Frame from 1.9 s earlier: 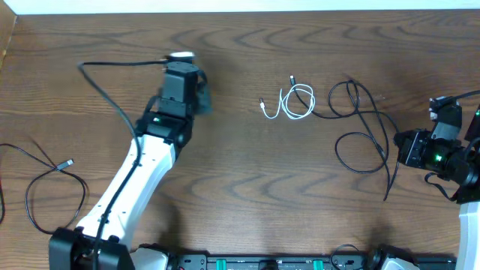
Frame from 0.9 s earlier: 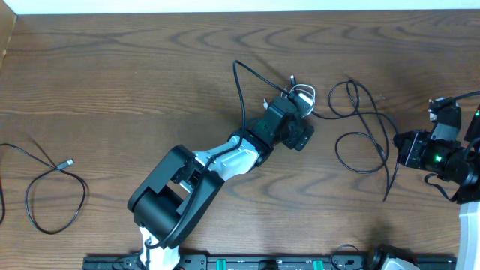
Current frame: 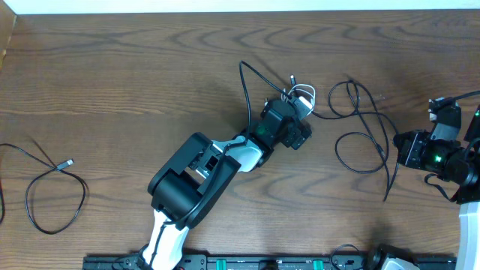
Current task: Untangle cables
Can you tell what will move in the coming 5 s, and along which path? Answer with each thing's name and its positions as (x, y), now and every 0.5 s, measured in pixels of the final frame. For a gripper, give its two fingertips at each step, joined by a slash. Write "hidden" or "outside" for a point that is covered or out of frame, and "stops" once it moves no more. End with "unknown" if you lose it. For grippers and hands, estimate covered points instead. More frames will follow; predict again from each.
coiled white cable: (294, 103) (281, 98) (208, 93) (119, 114) (69, 136) (84, 135) (94, 138) (91, 140) (85, 140) (80, 141) (70, 143)
robot's left gripper: (288, 102)/(312, 124) (298, 109)/(299, 110) (225, 93)/(226, 93) (138, 112)/(139, 112) (59, 143)/(75, 133) (64, 114)/(96, 100) (60, 119)/(94, 104) (126, 98)/(157, 100) (162, 124)/(189, 131) (144, 143)/(173, 149) (68, 152)/(97, 137)

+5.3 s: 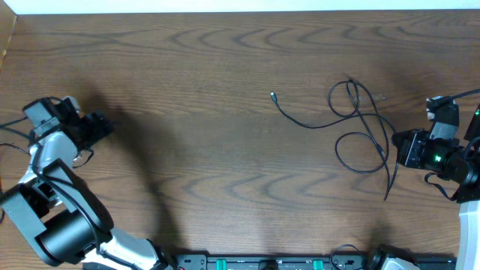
long black cable: (353, 132) (353, 130) (343, 130) (341, 130) (341, 130) (341, 130) (341, 130) (337, 132) (333, 133) (326, 131) (320, 129)
robot's left gripper: (83, 134)/(108, 119) (119, 113)/(145, 104) (202, 106)/(229, 114) (219, 107)/(244, 120) (280, 115)/(296, 142) (322, 112)/(345, 139) (357, 93)/(379, 118) (351, 97)/(373, 120) (331, 111)/(352, 134) (274, 93)/(299, 111) (207, 80)/(231, 87)
robot's right gripper: (394, 137)/(394, 137) (393, 129)/(393, 129) (349, 124)/(370, 129) (366, 129)/(402, 136) (401, 124)/(437, 142) (405, 118)/(434, 141) (402, 119)/(432, 142) (408, 121)/(437, 144) (406, 120)/(434, 143) (403, 120)/(430, 143) (403, 119)/(430, 142)

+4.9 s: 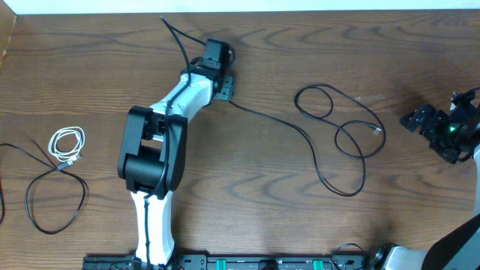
long black cable: (320, 129) (320, 129) (320, 129) (320, 129) (320, 129) (320, 129) (320, 129) (319, 129) (318, 128) (291, 116) (213, 100)
robot's left gripper: (206, 80)/(228, 87) (250, 86)/(274, 102) (286, 79)/(312, 100) (294, 79)/(320, 100) (278, 81)/(305, 100) (267, 81)/(294, 98) (280, 80)/(306, 99) (287, 80)/(313, 100) (280, 86)/(306, 105) (240, 80)/(268, 95) (145, 80)/(177, 82)

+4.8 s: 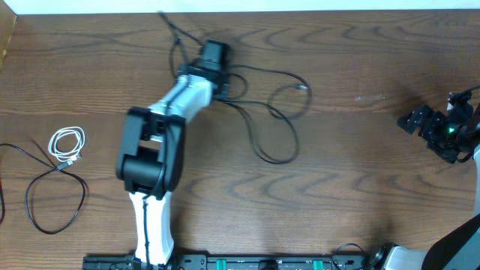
coiled white cable: (67, 144) (67, 144) (57, 157) stops
long black cable: (253, 100) (154, 101) (86, 119) stops
black cable with grey plug: (44, 187) (44, 187) (43, 200) stops
robot's left gripper: (182, 76)/(213, 83) (82, 103)/(115, 95) (16, 162)/(43, 137) (27, 144)/(55, 122) (51, 73)/(94, 62) (142, 76)/(181, 81) (147, 78)/(187, 83) (147, 78)/(187, 84) (147, 78)/(187, 84) (148, 78)/(187, 84) (140, 78)/(183, 85)
robot's right gripper: (400, 121)/(427, 142) (400, 120)/(428, 142) (401, 120)/(428, 141) (401, 120)/(428, 141) (401, 118)/(429, 139) (371, 113)/(401, 116) (341, 113)/(374, 105) stops

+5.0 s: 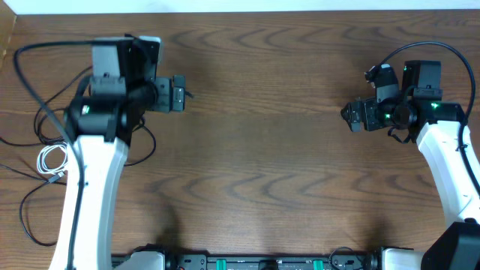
robot's left gripper: (140, 78)/(183, 85) (137, 91)/(181, 99) (132, 118)/(180, 125) (140, 138)/(185, 145) (147, 150)/(188, 156) (143, 151)/(184, 156) stops
robot's right gripper: (343, 113)/(377, 105) (343, 113)/(377, 105) (343, 113)/(377, 105) (343, 113)/(377, 105) (343, 113)/(377, 105) (343, 113)/(377, 105) (343, 113)/(377, 105) (343, 113)/(377, 105) (348, 112)/(384, 103) (341, 127)/(379, 113) (339, 151)/(378, 137)

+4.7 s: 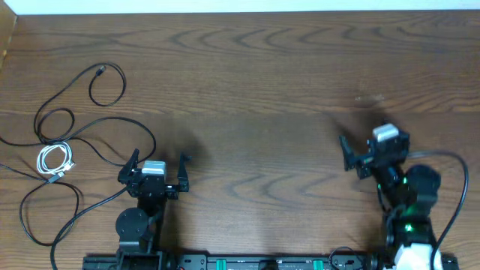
robot's right gripper: (340, 138)/(379, 123) (341, 152)/(380, 139) (342, 161)/(380, 149) (343, 160)/(383, 148) (347, 157)/(389, 146) stops

